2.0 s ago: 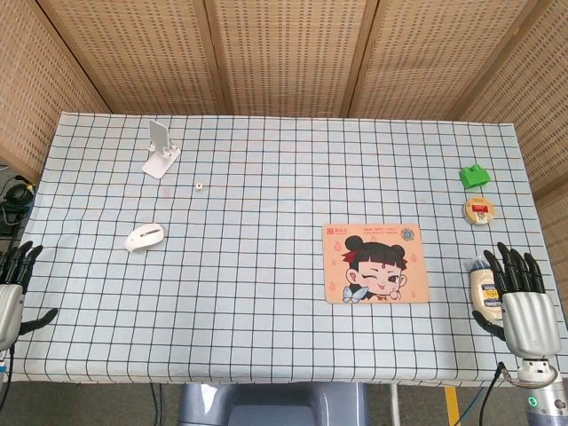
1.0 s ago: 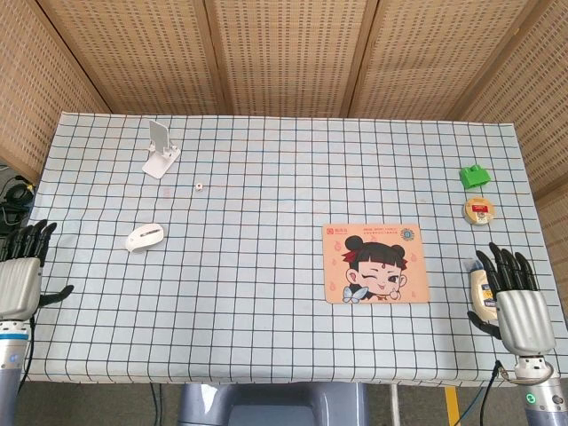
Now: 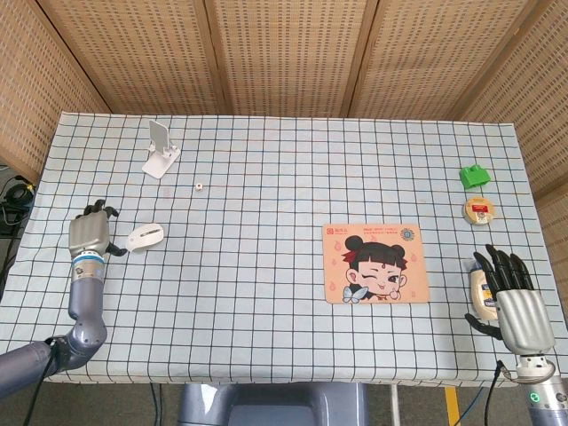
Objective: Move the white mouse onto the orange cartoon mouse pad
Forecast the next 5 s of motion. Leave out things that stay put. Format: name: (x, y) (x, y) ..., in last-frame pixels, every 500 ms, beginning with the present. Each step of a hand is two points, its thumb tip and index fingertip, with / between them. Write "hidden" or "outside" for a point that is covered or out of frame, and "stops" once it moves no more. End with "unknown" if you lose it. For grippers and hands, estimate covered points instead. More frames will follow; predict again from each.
white computer mouse: (145, 237) (145, 237) (146, 237) (179, 225) (248, 229) (286, 238) (290, 241) stops
left robot hand: (125, 251)/(117, 215) (145, 250)/(142, 218) (149, 252)/(147, 225) (179, 241)/(181, 211) (243, 246)/(254, 211) (279, 256)/(297, 214) (279, 257)/(300, 207) (206, 247)/(215, 191) (118, 279)/(110, 221) (83, 290)/(65, 232) (76, 287)/(54, 229)
right robot hand: (466, 315)/(475, 253) (468, 314)/(477, 252) (470, 313)/(480, 250) (474, 311)/(486, 248) (480, 308)/(496, 245) (482, 306)/(500, 243) (482, 307)/(499, 244) (481, 306)/(498, 244) (477, 307)/(490, 245) (435, 296)/(442, 235) (345, 271)/(339, 210)

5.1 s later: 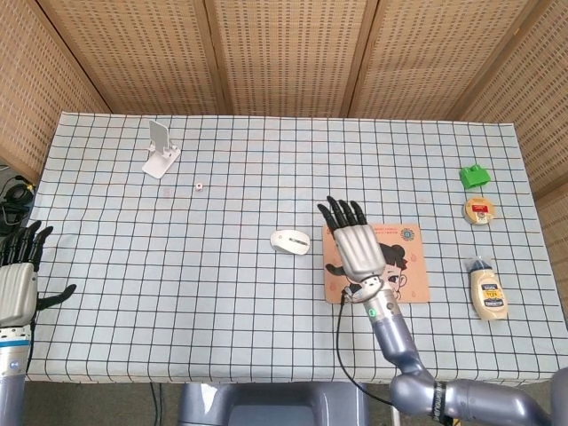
white computer mouse: (290, 241) (290, 241) (290, 241) (290, 242) (290, 243) (292, 243) (334, 241) (354, 251) (360, 258) (364, 264) (366, 266)
left robot hand: (75, 286)/(51, 228) (76, 286)/(55, 227) (79, 286)/(59, 228) (83, 287)/(63, 229) (84, 288)/(66, 229) (83, 287)/(63, 228) (87, 288)/(68, 231) (90, 289)/(73, 231) stops
right robot hand: (327, 266)/(319, 205) (301, 265)/(296, 211) (291, 267)/(287, 225) (289, 262)/(286, 225) (289, 257)/(288, 228) (295, 257)/(288, 228) (340, 255)/(326, 226) (358, 264)/(341, 237) (364, 271)/(343, 246) (368, 276)/(344, 254) (369, 279)/(340, 252)

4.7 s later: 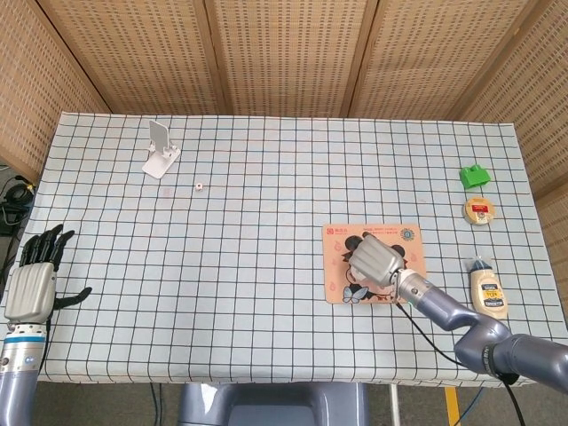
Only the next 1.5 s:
right robot hand: (371, 278)/(345, 258) (368, 280)/(336, 248) (366, 280)/(328, 238) (368, 277)/(328, 230)

